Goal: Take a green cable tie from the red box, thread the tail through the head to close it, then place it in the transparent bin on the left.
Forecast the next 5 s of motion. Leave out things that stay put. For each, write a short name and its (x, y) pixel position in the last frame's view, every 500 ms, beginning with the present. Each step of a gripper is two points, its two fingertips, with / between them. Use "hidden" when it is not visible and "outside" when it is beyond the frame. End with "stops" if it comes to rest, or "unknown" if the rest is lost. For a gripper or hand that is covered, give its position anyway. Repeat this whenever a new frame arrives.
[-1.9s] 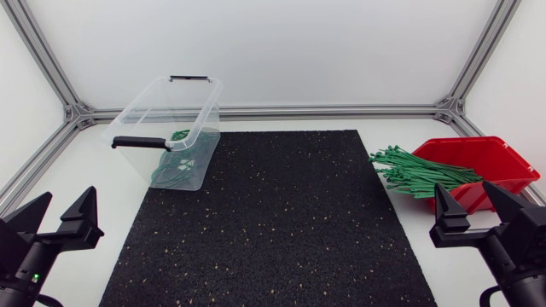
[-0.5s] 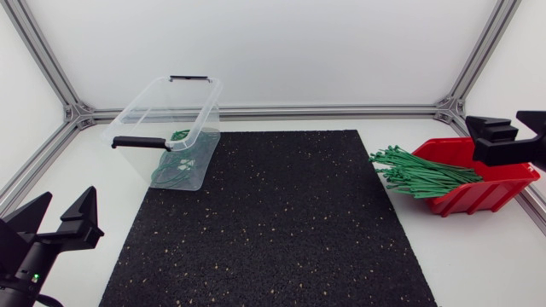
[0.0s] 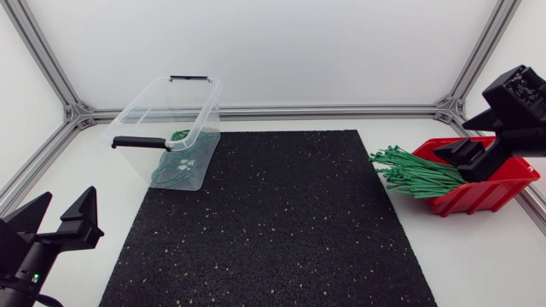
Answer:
robot's right gripper: (428, 156)/(460, 128) (428, 199)/(433, 159) (414, 209)/(411, 184) (406, 203)/(404, 190) (403, 202)/(402, 194) (403, 197)/(402, 191) (408, 200)/(407, 195) (406, 194)/(406, 192) (414, 186)/(414, 184) (422, 159)/(422, 157) (392, 166)/(392, 163)

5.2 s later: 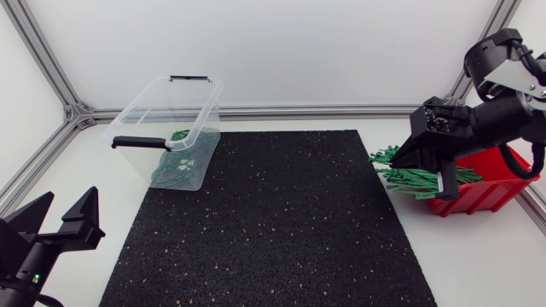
green cable tie: (427, 180) (426, 187) (424, 189) (424, 189) (424, 189) (428, 187) (438, 182) (432, 181) (420, 186) (417, 194) (420, 200)
robot's right gripper: (388, 168)/(388, 166) (384, 203)/(382, 180) (396, 203)/(394, 182) (387, 204)/(385, 190) (385, 199)/(385, 197) (388, 194)/(388, 194) (395, 175)/(395, 175) (390, 177)/(390, 177) (373, 197)/(373, 188) (380, 204)/(379, 186) (394, 202)/(393, 183)

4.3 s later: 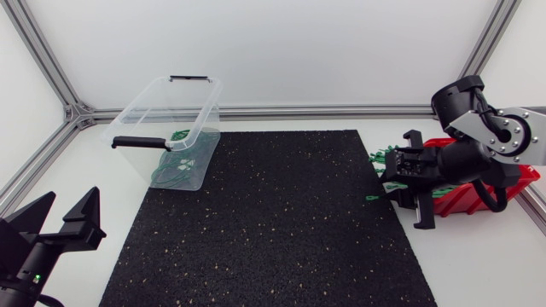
green cable tie: (415, 192) (419, 198) (422, 204) (424, 207) (424, 207) (424, 207) (427, 217) (429, 226) (438, 215) (411, 200) (385, 188)
robot's left gripper: (56, 193)/(103, 189) (56, 193)/(103, 189) (56, 193)/(103, 189) (56, 193)/(103, 189) (56, 193)/(103, 189) (56, 193)/(103, 189) (56, 193)/(103, 189) (56, 193)/(103, 189) (61, 193)/(107, 189) (72, 191)/(117, 190) (81, 185)/(122, 188)
robot's right gripper: (378, 200)/(377, 184) (386, 205)/(385, 188) (402, 221)/(399, 202) (399, 236)/(394, 218) (397, 235)/(391, 217) (400, 239)/(394, 223) (397, 232)/(396, 229) (396, 236)/(396, 236) (388, 216)/(388, 216) (384, 184)/(384, 184) (344, 160)/(344, 160)

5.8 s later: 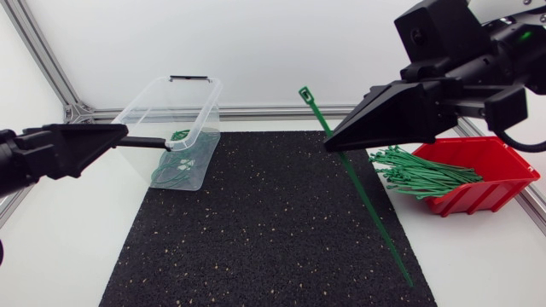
green cable tie: (357, 185) (340, 194) (329, 190) (320, 183) (311, 179) (308, 179) (306, 179) (303, 174) (300, 168) (298, 164) (296, 160)
robot's left gripper: (108, 131)/(132, 130) (168, 135)/(186, 140) (218, 114)/(229, 120) (257, 123)/(271, 124) (266, 111)/(280, 106) (270, 109)/(280, 104) (273, 109)/(279, 105) (276, 106)/(281, 103) (275, 93)/(279, 90) (271, 91)/(275, 88) (264, 92)/(268, 90)
robot's right gripper: (320, 150)/(320, 150) (304, 150)/(304, 150) (295, 146)/(295, 146) (287, 138)/(287, 138) (276, 135)/(276, 135) (275, 135)/(275, 135) (274, 135)/(274, 135) (272, 131)/(272, 131) stops

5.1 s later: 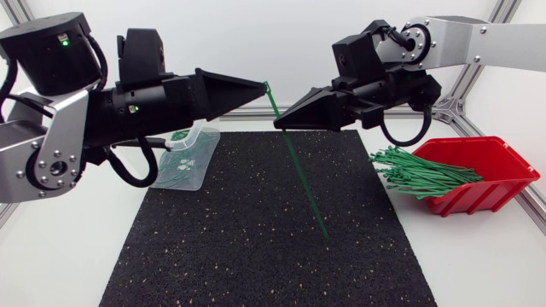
green cable tie: (296, 159) (293, 151) (279, 148) (273, 147) stops
robot's left gripper: (264, 92)/(268, 90) (251, 86)/(255, 84) (246, 82)/(250, 80) (250, 88)/(256, 86) (251, 80)/(258, 77) (258, 82)/(264, 80) (261, 83)/(266, 81) (262, 83)/(266, 81) stops
robot's right gripper: (271, 126)/(271, 126) (268, 121)/(268, 121) (253, 105)/(253, 105) (253, 97)/(253, 97) (253, 100)/(253, 100) (250, 103)/(250, 103) stops

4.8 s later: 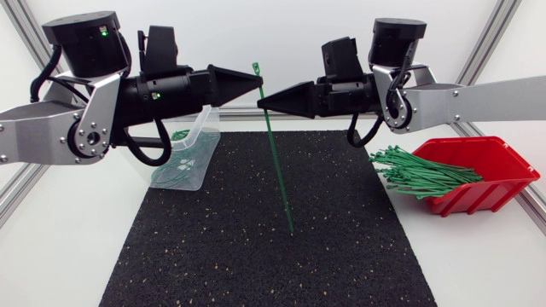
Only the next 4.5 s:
green cable tie: (274, 148) (267, 151) (239, 149) (222, 139) (215, 152) (215, 156) (216, 159) (217, 162) (224, 161) (229, 167)
robot's left gripper: (264, 83)/(264, 83) (258, 86)/(258, 86) (230, 78)/(230, 78) (211, 67)/(211, 67) (206, 71)/(206, 71) (199, 75)/(199, 75) (210, 81)/(210, 81) (239, 93)/(239, 93) (250, 103)/(250, 103) (259, 113)/(259, 113)
robot's right gripper: (255, 103)/(255, 103) (253, 105)/(252, 104) (272, 91)/(269, 91) (279, 122)/(284, 112) (269, 174)/(277, 141) (278, 172)/(293, 131) (267, 179)/(272, 134) (256, 180)/(253, 135) (244, 202)/(230, 166) (225, 218)/(206, 187)

